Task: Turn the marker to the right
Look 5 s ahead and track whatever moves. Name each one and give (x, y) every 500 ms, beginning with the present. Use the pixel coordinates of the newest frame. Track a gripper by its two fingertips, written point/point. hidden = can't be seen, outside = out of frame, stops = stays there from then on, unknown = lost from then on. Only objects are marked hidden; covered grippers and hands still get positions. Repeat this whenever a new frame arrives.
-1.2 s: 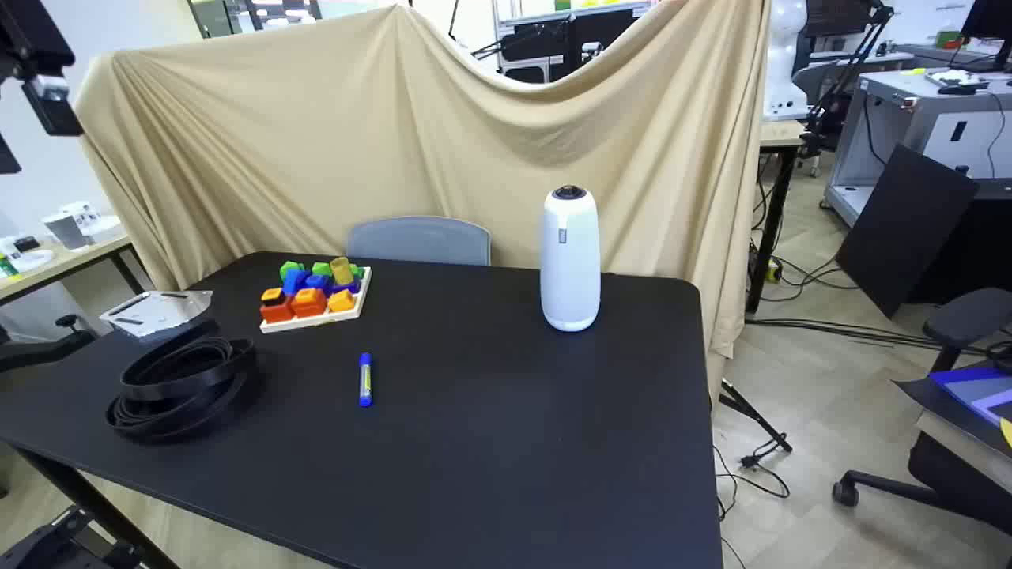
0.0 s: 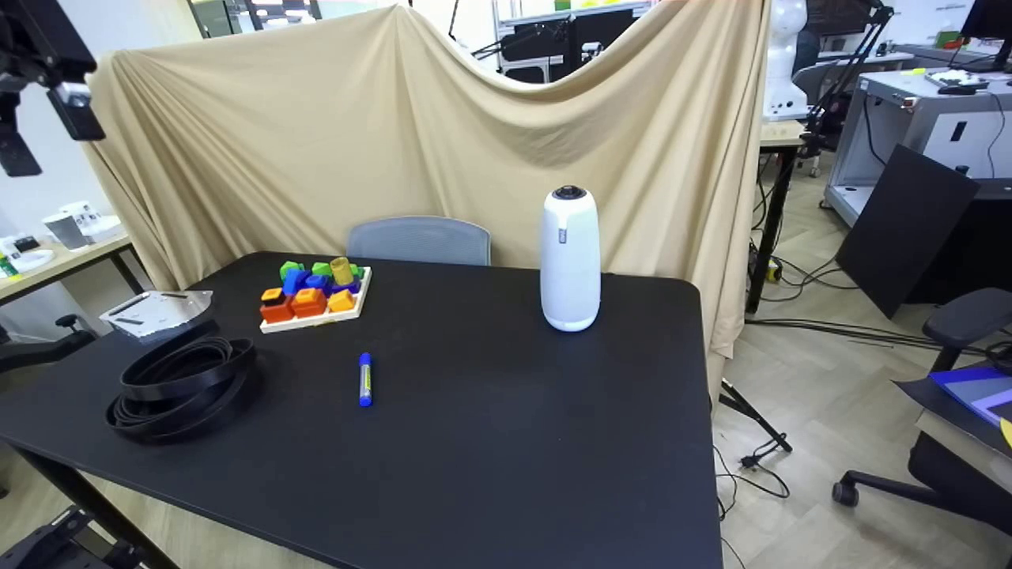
black robot gripper: (28, 175)/(92, 139) (136, 206)/(201, 179) (243, 237)/(310, 218) (262, 269)/(327, 252) (281, 301)/(344, 285) (299, 333)/(361, 319) (308, 369)/(369, 357) (331, 374)/(386, 365) (334, 387)/(386, 379) (341, 395)/(378, 388) (341, 392)/(368, 390)

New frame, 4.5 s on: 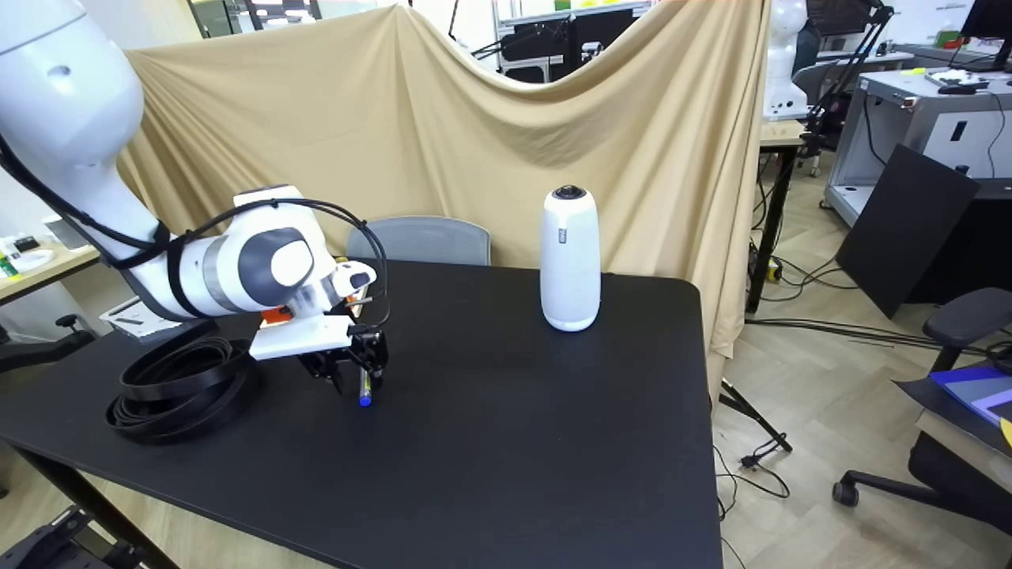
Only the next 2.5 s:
black robot gripper: (342, 395)/(378, 389) (340, 392)/(367, 391) (339, 390)/(356, 392) (338, 387)/(347, 393) (338, 384)/(346, 392) (348, 384)/(354, 392)

